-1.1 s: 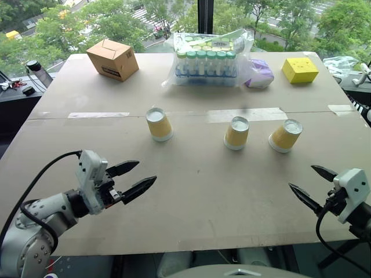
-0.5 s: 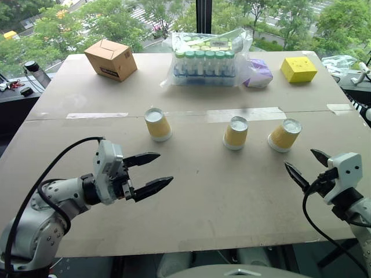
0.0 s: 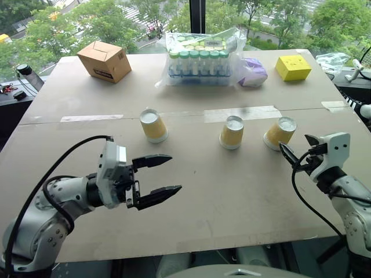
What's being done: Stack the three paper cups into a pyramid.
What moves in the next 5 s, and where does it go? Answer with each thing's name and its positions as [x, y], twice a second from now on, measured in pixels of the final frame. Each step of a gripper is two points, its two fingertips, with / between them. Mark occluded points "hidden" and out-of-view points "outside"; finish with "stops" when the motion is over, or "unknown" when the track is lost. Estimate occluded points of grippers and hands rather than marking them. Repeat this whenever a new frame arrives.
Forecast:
yellow paper cup: [283, 135] [283, 134] [283, 138] [269, 161] [235, 168] [213, 168] stops
yellow paper cup: [234, 133] [234, 133] [234, 133] [234, 133] [234, 133] [234, 133] [234, 132] [235, 131] [236, 129] [248, 135] [244, 151]
left gripper: [172, 158]/[182, 186] [168, 161]/[179, 189] [166, 163]/[177, 191] [167, 165]/[177, 193] [165, 170]/[175, 199] [158, 170]/[169, 196] [149, 165]/[163, 190] [148, 164]/[162, 192] [147, 164]/[161, 193] [146, 163]/[160, 194] [143, 163]/[156, 193]
right gripper: [304, 135]/[279, 142] [295, 128]/[274, 135] [292, 133]/[277, 138] [278, 156]/[264, 164] [243, 162]/[230, 173] [227, 152]/[217, 173] [237, 136]/[229, 165] [239, 129]/[229, 150] [240, 121]/[230, 135] [253, 122]/[242, 137] [249, 137]/[237, 158]

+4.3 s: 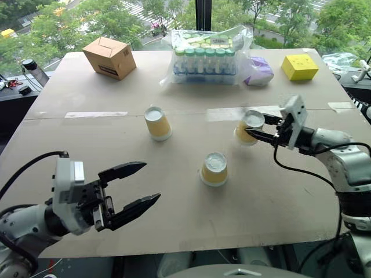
yellow paper cup: [249, 128] [246, 144] [242, 161] [241, 171] stops
yellow paper cup: [157, 125] [157, 125] [157, 125] [157, 125] [157, 124] [159, 123] [177, 123] [223, 145] [229, 146] [234, 148] [233, 150]
left gripper: [147, 163]/[161, 194] [144, 163]/[157, 193] [142, 163]/[153, 193] [139, 152]/[152, 176] [138, 123]/[157, 131] [147, 117]/[165, 125] [169, 113]/[186, 123] [218, 128]/[232, 151] [226, 129]/[239, 152] [224, 133]/[234, 156] [176, 143]/[186, 165]
right gripper: [255, 116]/[244, 129] [251, 131]/[239, 150] [246, 145]/[234, 171] [249, 152]/[239, 182] [267, 143]/[258, 181] [271, 147]/[260, 184] [277, 150]/[264, 186] [292, 153]/[276, 188] [308, 145]/[298, 182] [315, 144]/[310, 182] [312, 159]/[306, 194]

